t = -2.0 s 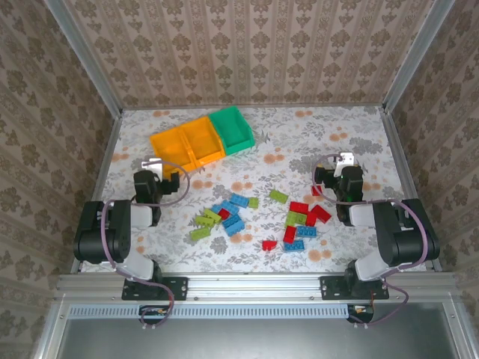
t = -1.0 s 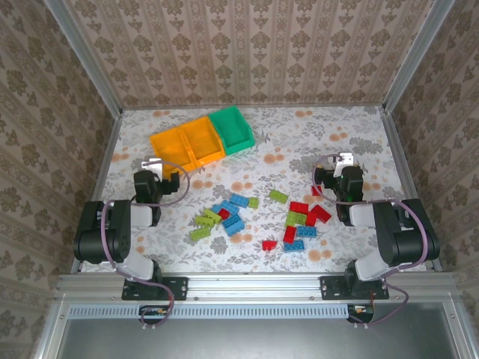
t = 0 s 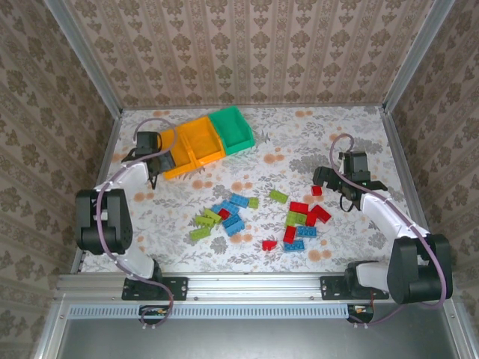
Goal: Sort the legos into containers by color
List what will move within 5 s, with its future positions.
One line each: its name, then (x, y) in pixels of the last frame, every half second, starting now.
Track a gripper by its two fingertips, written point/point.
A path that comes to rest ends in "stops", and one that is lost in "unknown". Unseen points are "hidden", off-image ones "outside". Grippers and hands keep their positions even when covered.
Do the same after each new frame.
orange bin: (172, 152) (175, 152) (207, 155) (215, 157) (221, 159) stops
orange bin: (202, 141) (204, 140) (239, 153) (248, 156) (254, 158) (256, 159) stops
green bin: (231, 130) (234, 129) (273, 151) (282, 155) (288, 157) (289, 157) stops
small red brick: (317, 191) (317, 191) (317, 191) (317, 191) hidden hidden hidden (288, 168) stops
robot's left gripper: (146, 169)/(166, 162) (161, 161)/(164, 160) (192, 160)/(195, 160) (200, 163)/(203, 163) (205, 164)/(209, 164) (205, 169)/(217, 169) (199, 173)/(219, 175) (205, 184)/(225, 189) (210, 183)/(229, 189) (241, 189)/(257, 201) (277, 215)/(291, 229)
robot's right gripper: (319, 175)/(344, 181) (317, 186)/(342, 193) (312, 188)/(334, 191) (308, 187)/(327, 188) (310, 193)/(320, 192) (310, 176)/(318, 176) (283, 160)/(291, 160) (282, 162)/(300, 163) (303, 189)/(323, 190) (308, 205)/(326, 211) (308, 209)/(328, 216)

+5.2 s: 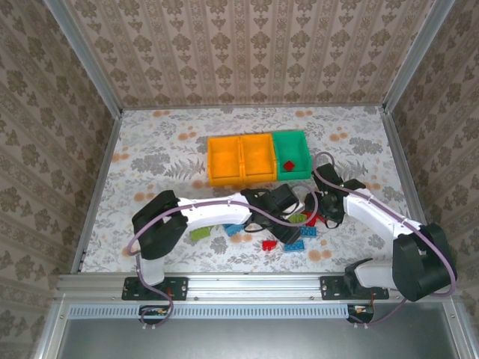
red brick: hidden hidden hidden hidden (287, 148) (290, 160) stops
red brick: (311, 218) (311, 218) (311, 218) (311, 218) (311, 218) (310, 218) (309, 218) hidden hidden hidden (298, 160)
lime green brick: (291, 219) hidden hidden (290, 214) (290, 214) (290, 214) (289, 214) (287, 213) stops
blue brick: (294, 245) (294, 247) (291, 255) stops
robot's left gripper: (279, 223)/(293, 236) (283, 232)/(295, 242) (281, 230)/(286, 234) (275, 187)/(281, 190) (279, 151)/(285, 154) (283, 149)/(291, 150) (283, 147)/(298, 149) (271, 157)/(287, 159) (258, 165)/(275, 167) (265, 201)/(277, 215) (270, 222)/(276, 240)
robot's right gripper: (310, 208)/(330, 215) (317, 208)/(338, 217) (317, 209)/(338, 217) (315, 212)/(336, 220) (313, 213)/(331, 221) (309, 215)/(323, 222) (305, 214)/(318, 219) (304, 216)/(317, 220) (307, 206)/(315, 209) (292, 157)/(299, 160) (291, 152)/(304, 156)

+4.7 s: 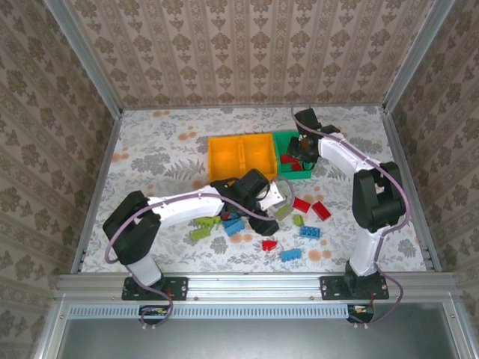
small red brick: (269, 245) hidden (269, 245) (272, 243) hidden hidden hidden (289, 165) stops
red brick: (322, 211) (322, 211) (322, 211) (322, 211) (322, 211) (321, 211) (321, 212) (320, 207) (313, 180) (302, 163) (296, 156)
robot's left gripper: (266, 213)/(275, 228) (268, 229)/(272, 247) (267, 239)/(269, 255) (268, 245)/(269, 251) (281, 206)/(283, 211) (290, 148)/(294, 151) (291, 146)/(299, 149) (283, 149)/(297, 155) (258, 159)/(272, 168) (245, 199)/(258, 210) (230, 201)/(244, 210)
robot's right gripper: (292, 154)/(300, 156) (288, 152)/(304, 157) (293, 152)/(312, 158) (315, 175)/(334, 184) (319, 197)/(337, 206) (317, 205)/(334, 219) (314, 203)/(330, 221) (316, 207)/(328, 219) (308, 168)/(320, 178) (295, 152)/(307, 161) (292, 150)/(307, 161)

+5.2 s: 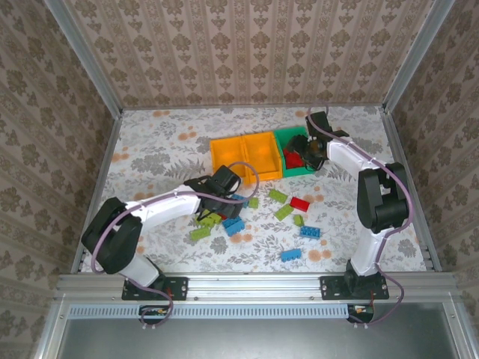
small red brick: (224, 214) (224, 214) (224, 214) (225, 212) (227, 211) (227, 211) (227, 211) (228, 210) (230, 208) stops
lime green brick: (212, 215) hidden hidden hidden hidden hidden hidden hidden (226, 214) stops
blue brick: hidden (230, 207) (230, 207) (231, 206) (232, 204) (232, 204) (232, 204) (233, 203) (237, 200) stops
small blue brick: hidden hidden hidden (218, 207) (219, 206) (219, 206) (219, 206) (221, 204) (226, 198) stops
blue brick: (235, 228) (235, 228) (235, 228) (235, 228) (235, 228) (235, 228) (235, 228) (237, 230) (242, 234) (246, 238) (247, 239)
robot's left gripper: (220, 200)/(235, 208) (196, 209)/(215, 215) (196, 215)/(215, 218) (200, 214)/(218, 217) (200, 215)/(218, 218) (199, 217)/(217, 220) (197, 219)/(217, 224) (201, 219)/(220, 223) (206, 219)/(219, 222) (208, 219)/(215, 221) (205, 198)/(209, 198)

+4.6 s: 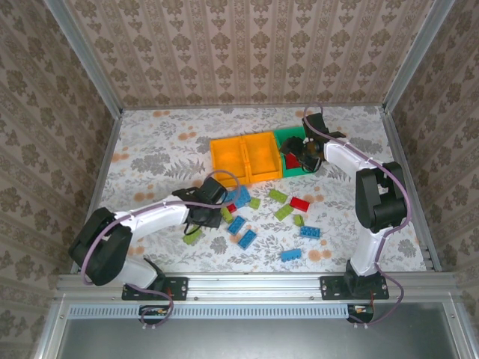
small lime green brick: (298, 220) (298, 220) (298, 220) (298, 220) hidden hidden hidden (228, 171) stops
lime green brick: hidden hidden hidden (233, 159) (232, 169) (231, 172) (231, 172) (234, 171) stops
robot's left gripper: (209, 218)/(213, 219) (206, 183)/(210, 184) (224, 154)/(228, 154) (219, 153)/(235, 154) (197, 167)/(220, 168) (176, 198)/(203, 196) (175, 225)/(202, 220) (173, 240)/(199, 228) (178, 245)/(199, 227) (181, 246)/(200, 229) (182, 243)/(196, 232)
robot's right gripper: (284, 152)/(300, 164) (281, 156)/(299, 166) (283, 184)/(301, 187) (287, 212)/(304, 212) (291, 222)/(305, 221) (289, 214)/(295, 213) (237, 163)/(242, 164) (227, 159)/(237, 161) (223, 156)/(239, 160) (239, 152)/(257, 156) (283, 175)/(302, 181)

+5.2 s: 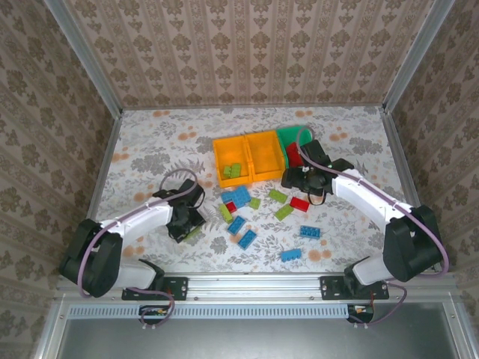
lime green brick: (284, 212) (284, 212) (284, 212) (285, 213) (272, 206) (253, 186) (236, 160) stops
lime green brick: (191, 233) hidden hidden hidden (231, 156) stops
lime green brick: (225, 213) (225, 213) (225, 213) (225, 213) (225, 213) (225, 213) (225, 213) hidden (223, 215) (221, 216) (219, 187)
robot's left gripper: (184, 236)/(197, 226) (198, 173)/(213, 166) (222, 154)/(237, 151) (223, 153)/(241, 149) (211, 150)/(234, 146) (196, 182)/(221, 181) (204, 203)/(229, 206) (212, 210)/(233, 213) (218, 213)/(230, 214) (220, 213)/(226, 214) (217, 188)/(222, 189)
robot's right gripper: (287, 182)/(307, 187) (284, 193)/(302, 198) (277, 207)/(296, 214) (277, 208)/(294, 215) (275, 211)/(282, 213) (244, 171)/(251, 173) (230, 156)/(240, 159) (229, 155)/(243, 160) (238, 146)/(255, 152) (268, 161)/(287, 166) (266, 189)/(283, 185)

